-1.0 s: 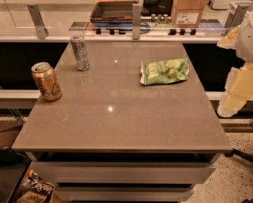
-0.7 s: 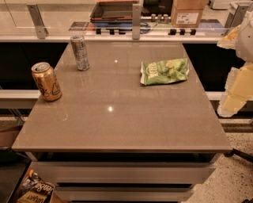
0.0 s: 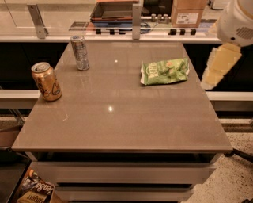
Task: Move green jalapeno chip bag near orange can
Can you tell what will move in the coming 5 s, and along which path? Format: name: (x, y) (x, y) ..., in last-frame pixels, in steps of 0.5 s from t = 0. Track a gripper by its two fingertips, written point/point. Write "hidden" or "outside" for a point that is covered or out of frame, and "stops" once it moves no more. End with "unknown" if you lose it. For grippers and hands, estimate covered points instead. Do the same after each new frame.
robot gripper: (206, 86)/(209, 31) (191, 77)/(198, 30) (181, 77)/(191, 38) (173, 82)/(182, 47) (167, 87)/(175, 54) (165, 89)/(172, 57) (164, 90)/(170, 59) (164, 87)/(168, 65) (164, 83)/(166, 71) (164, 81)/(166, 72) (164, 79)/(166, 72)

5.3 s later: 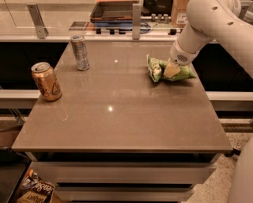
green jalapeno chip bag: (170, 70) (166, 73) (163, 75) (149, 78) (133, 84) (118, 91) (107, 95) (98, 97) (95, 98) (93, 99) (93, 100)
robot gripper: (164, 77)/(166, 72) (161, 79)/(162, 74) (157, 81)/(159, 75) (143, 84)/(145, 79) (128, 90)/(130, 85) (114, 97)/(116, 91) (102, 101)/(104, 95) (92, 103)/(94, 97) (90, 104)/(92, 98) (89, 106)/(91, 99) (89, 107)/(91, 99)

